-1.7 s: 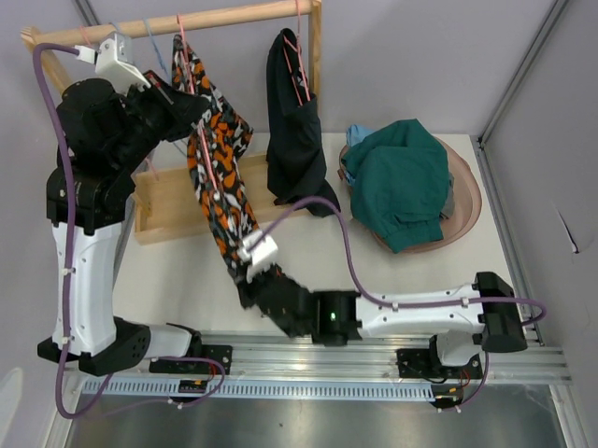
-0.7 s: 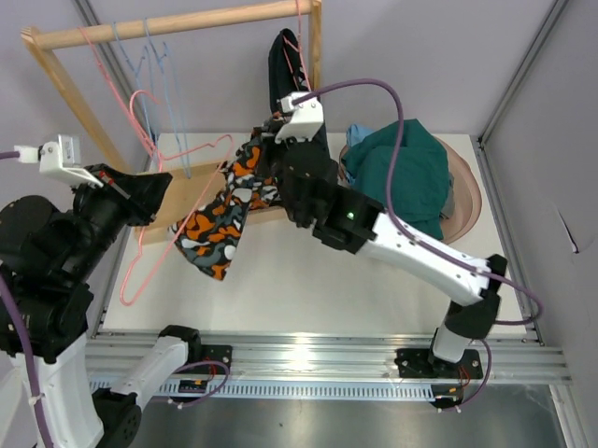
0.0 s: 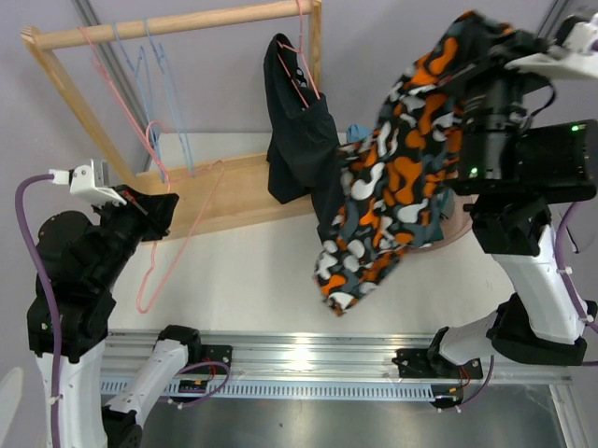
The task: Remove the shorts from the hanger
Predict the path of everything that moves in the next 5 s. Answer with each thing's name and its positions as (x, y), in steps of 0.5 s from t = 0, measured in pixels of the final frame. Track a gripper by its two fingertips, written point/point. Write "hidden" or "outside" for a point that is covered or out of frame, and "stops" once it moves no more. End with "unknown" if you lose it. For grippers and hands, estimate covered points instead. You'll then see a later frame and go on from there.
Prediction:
orange camouflage shorts: (400, 161) (438, 136) (433, 152) (420, 172) (421, 175) stops
pink wire hanger: (174, 214) (181, 215) (185, 211) (187, 176) (192, 134) (200, 107) (207, 93) (213, 92) stops
robot's left gripper: (176, 193)/(176, 193) (186, 196)/(186, 196) (190, 195)/(190, 195) (192, 167)/(192, 167) (194, 92)/(194, 92) (198, 66)/(198, 66) (184, 77)/(205, 69) (255, 60)/(273, 58) (298, 76)/(313, 73) (310, 73)/(322, 71) (297, 78)/(311, 75)
robot's right gripper: (476, 18)/(476, 18) outside (465, 79)/(465, 79) (418, 197)/(423, 199) (403, 188)/(435, 201) (408, 233)/(438, 241) (407, 236)/(438, 244) (407, 237)/(437, 245) (413, 241)/(443, 249) stops

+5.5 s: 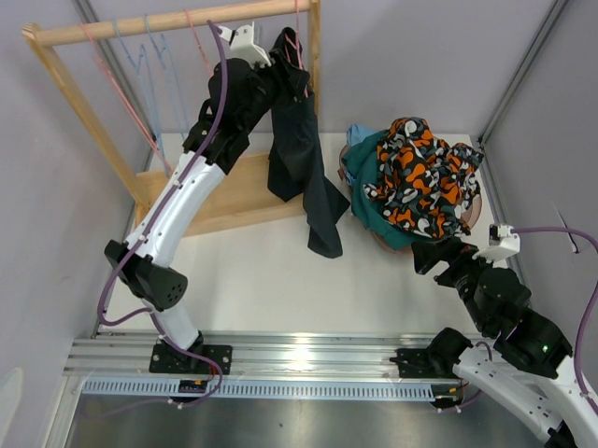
dark grey shorts: (302, 148) (304, 147) (302, 148) (301, 147) (296, 149) (284, 154) (273, 159) (267, 172) (304, 192) (356, 161) (407, 144)
pink wire hanger: (214, 91) (202, 93) (205, 93) (210, 92) (212, 92) (209, 95) (206, 97) (213, 95) (212, 95) (208, 95) (214, 94)
pink wire hanger: (299, 73) (302, 74) (300, 73) (299, 72) (293, 72) (279, 75) (264, 78) (248, 101) (251, 130) (213, 200) (207, 229)
robot's left gripper: (293, 78)/(308, 75) (302, 71)/(317, 68) (296, 73)/(312, 70) (309, 71)/(312, 70) (305, 74)/(305, 74) (280, 60)/(280, 60) (275, 82)/(275, 82) (257, 90)/(257, 90) (265, 117)/(265, 117) (222, 196)/(222, 196) (213, 228)/(213, 228)
robot's right gripper: (414, 242)/(445, 249) (416, 242)/(446, 250) (415, 243)/(446, 250) (415, 243)/(446, 250) (403, 237)/(435, 241) (287, 192)/(322, 177) (234, 205)/(271, 186) (265, 238)/(265, 238) (293, 302)/(293, 302) (370, 123)/(370, 123) (469, 11)/(469, 11)

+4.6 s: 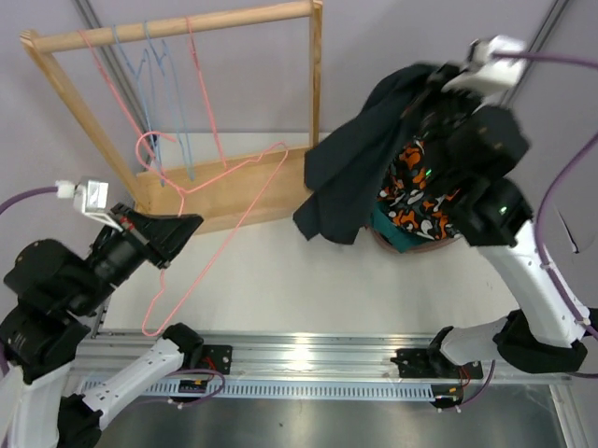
dark grey shorts: (369, 151) (418, 142) (409, 174) (399, 203) (397, 201) (400, 204) stops
pink wire hanger: (201, 219) (209, 231) (226, 192) (243, 148) (254, 89) (249, 86) (245, 85) (247, 86) (247, 86) (252, 85) (252, 84)
robot's left gripper: (203, 215)/(203, 215) (213, 228)/(213, 228) (225, 215)/(225, 215) (248, 136)/(248, 136) (256, 86)/(256, 86) (253, 70)/(253, 70) (239, 83)/(267, 76) (220, 91)/(257, 87) (171, 209)/(205, 216) (164, 246)/(197, 248) (162, 247)/(195, 247)
robot's right gripper: (423, 70)/(423, 70) (478, 18)/(478, 18) (426, 173)/(426, 173) (386, 207)/(405, 221) (389, 217)/(415, 227) (403, 234)/(431, 243) (407, 233)/(435, 240) (408, 214)/(438, 217) (405, 229)/(431, 222) (415, 248)/(444, 247) (427, 248)/(457, 247)

